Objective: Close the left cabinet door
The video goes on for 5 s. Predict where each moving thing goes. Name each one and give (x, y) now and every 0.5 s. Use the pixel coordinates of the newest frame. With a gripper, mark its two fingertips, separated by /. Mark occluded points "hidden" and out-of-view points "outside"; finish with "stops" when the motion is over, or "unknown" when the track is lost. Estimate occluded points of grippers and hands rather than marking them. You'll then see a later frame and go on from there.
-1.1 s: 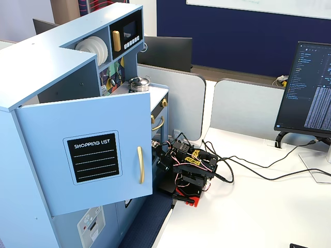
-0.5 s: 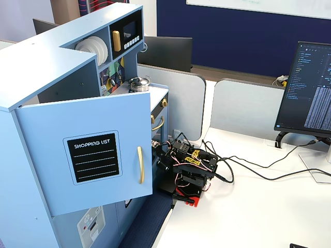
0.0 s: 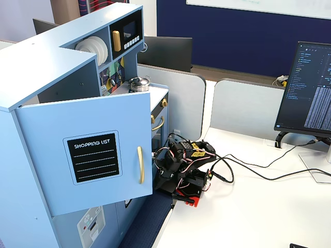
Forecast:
light blue cabinet door with shopping list: (92, 153) (92, 153) (92, 153) (92, 153) (91, 153) (90, 149) (85, 144) (79, 140) (73, 137) (68, 135) (68, 135)
black robot gripper: (153, 187)/(156, 189) (161, 187)/(167, 189) (168, 195)/(176, 196) (169, 207)/(177, 209) (154, 209)/(163, 211) (141, 199)/(149, 203) (125, 185)/(131, 189) (112, 171)/(116, 175) (102, 160)/(104, 165) (96, 158)/(97, 164) (107, 159)/(109, 164)

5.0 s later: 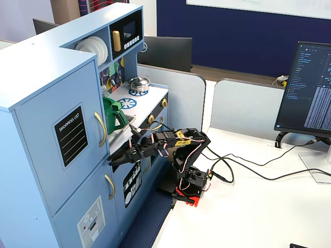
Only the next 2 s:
black robot gripper: (107, 159)/(109, 164) (127, 154)/(127, 158) (150, 168)/(151, 171) (156, 173)/(157, 175) (156, 173)/(157, 175)

